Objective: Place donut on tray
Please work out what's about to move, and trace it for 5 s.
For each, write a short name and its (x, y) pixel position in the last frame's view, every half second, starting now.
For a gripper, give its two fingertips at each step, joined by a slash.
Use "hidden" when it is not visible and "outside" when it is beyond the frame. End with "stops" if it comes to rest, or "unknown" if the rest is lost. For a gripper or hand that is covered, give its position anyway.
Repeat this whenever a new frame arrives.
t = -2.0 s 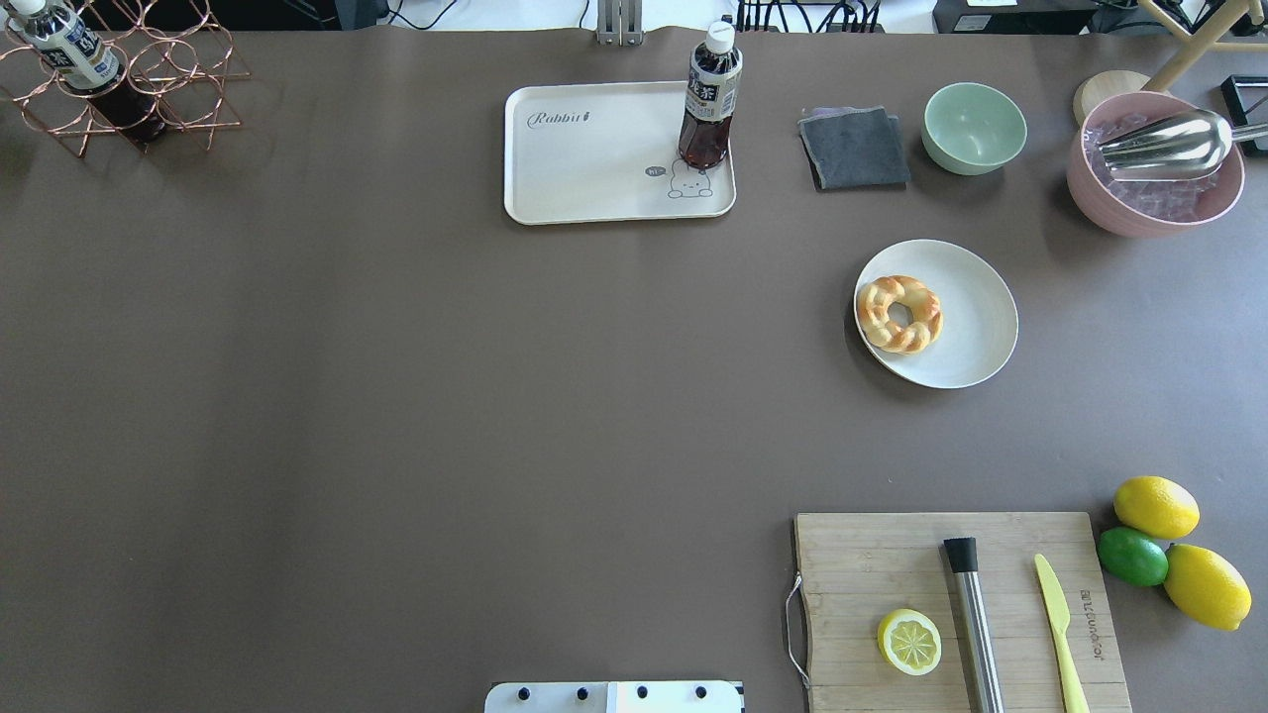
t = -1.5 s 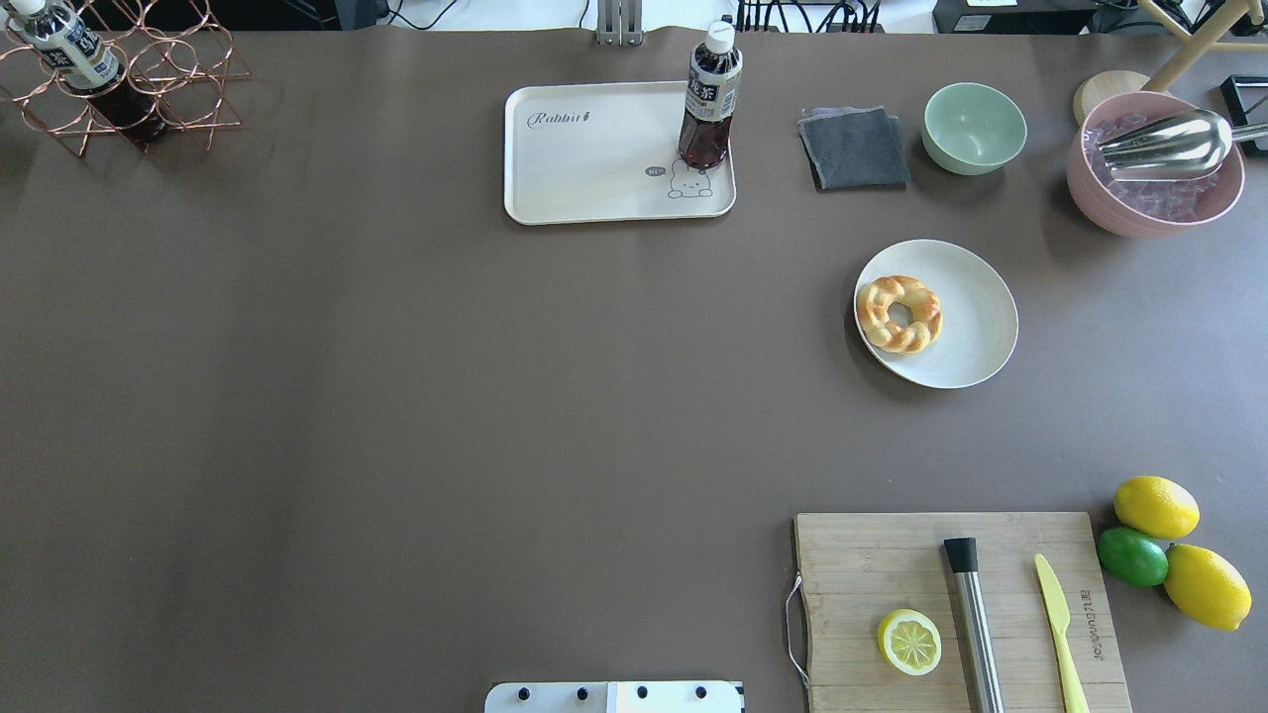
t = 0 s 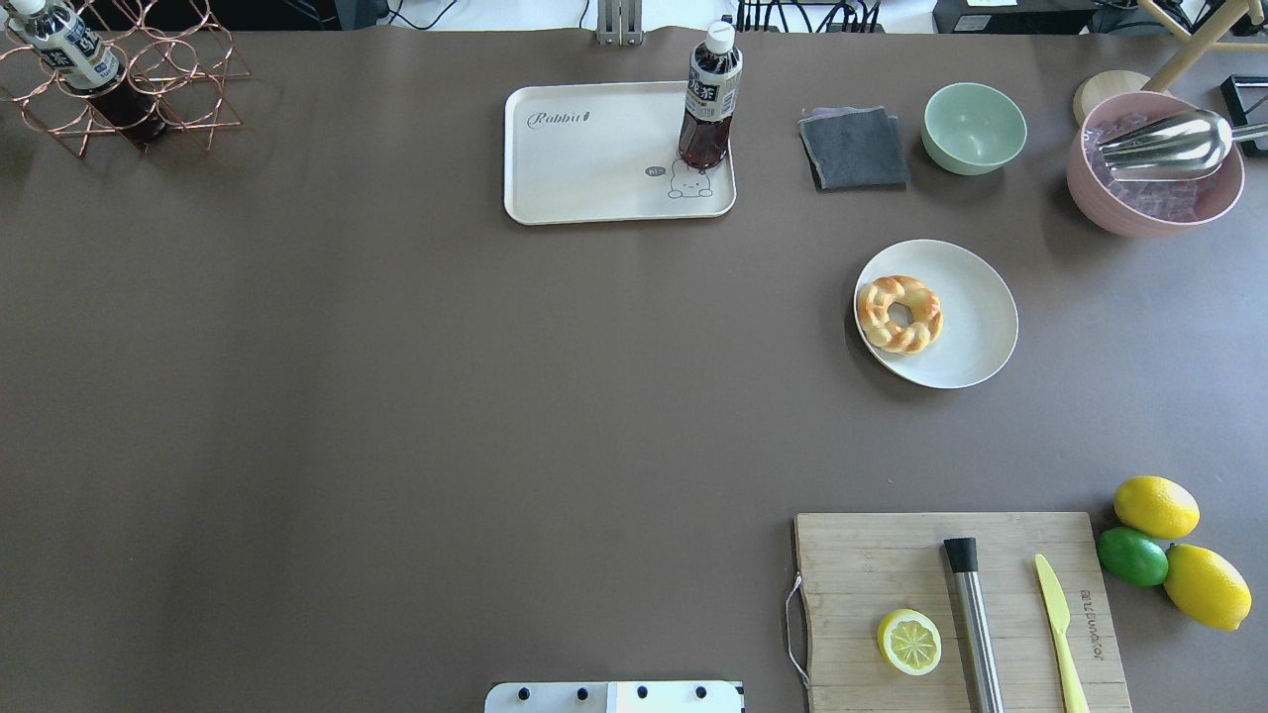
white round plate: (935, 313) (935, 313) (935, 313) (935, 313) (935, 313) (932, 316) (930, 318) (925, 320) (889, 305) (769, 281) (619, 254)
golden twisted donut: (900, 313) (900, 313) (900, 313) (900, 313) (900, 313) (897, 317) (894, 321) (889, 324) (852, 312) (734, 287) (587, 256)
robot's left gripper: outside outside outside outside outside outside/(4, 186) outside/(7, 182) outside/(7, 182) outside/(9, 179) outside/(48, 149) (95, 167)/(159, 147)
robot's right gripper: outside outside outside (1162, 276)/(1233, 267) (1036, 296)/(1101, 294) (980, 315)/(1034, 317) (985, 326)/(1017, 329) (987, 321)/(992, 322) (966, 308)/(970, 309) (877, 284)/(880, 285) (698, 263)/(701, 265)

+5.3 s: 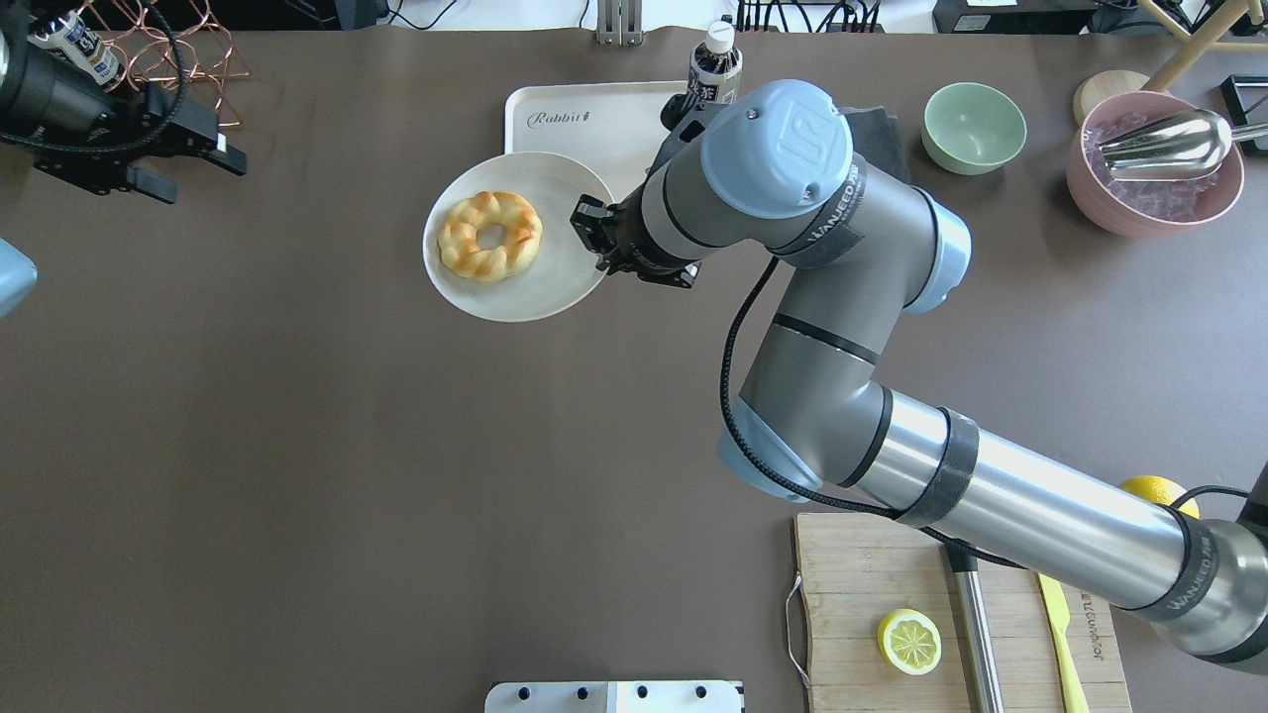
white round plate: (519, 236) (452, 241) (425, 247) (417, 244) (416, 242) (416, 240) (416, 238) (415, 236) (414, 234) (422, 235) (429, 236)
golden twisted donut: (489, 236) (424, 239) (397, 243) (389, 240) (390, 238) (390, 236) (390, 234) (389, 232) (388, 230) (395, 233) (401, 235)
robot's left gripper: (174, 192)/(239, 168) (276, 226)/(333, 207) (292, 227)/(334, 213) (307, 234)/(332, 226) (314, 248)/(335, 242) (317, 253)/(335, 248) (318, 255)/(333, 250) (321, 256)/(334, 253) (327, 255)/(329, 255) stops
robot's right gripper: (602, 262)/(606, 264) (536, 272)/(540, 274) (511, 280)/(515, 283) (503, 278)/(508, 280) (503, 276)/(507, 279) (504, 273)/(508, 276) (505, 271)/(510, 273) (504, 269)/(508, 271) (503, 268)/(507, 270) (482, 253)/(529, 282) (470, 236)/(554, 287)

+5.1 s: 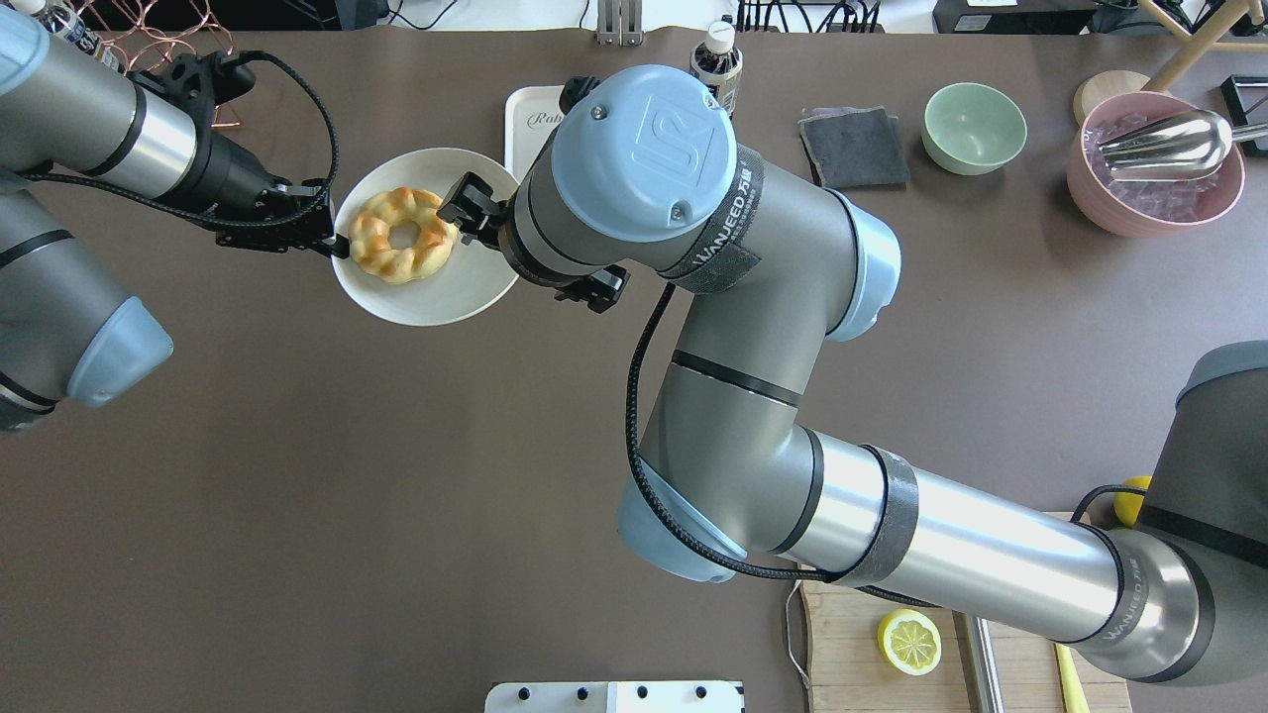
white round plate: (430, 236) (475, 184) (519, 123) (555, 126) (590, 140) (606, 150) stops
golden twisted donut: (402, 236) (451, 182) (492, 123) (527, 127) (562, 141) (584, 154) stops
robot's left gripper: (339, 252)/(342, 251) (396, 196)/(399, 195) (440, 136)/(443, 135) (479, 117)/(482, 117) (517, 152)/(519, 152) (533, 167)/(547, 163) (450, 134)/(509, 118) (246, 136)/(322, 129) outside/(8, 137) outside outside
robot's right gripper: (471, 236)/(555, 287) (487, 243)/(575, 287) (598, 225)/(683, 252) (802, 196)/(882, 203) (1064, 194)/(1139, 181) (1254, 200)/outside outside outside outside outside outside

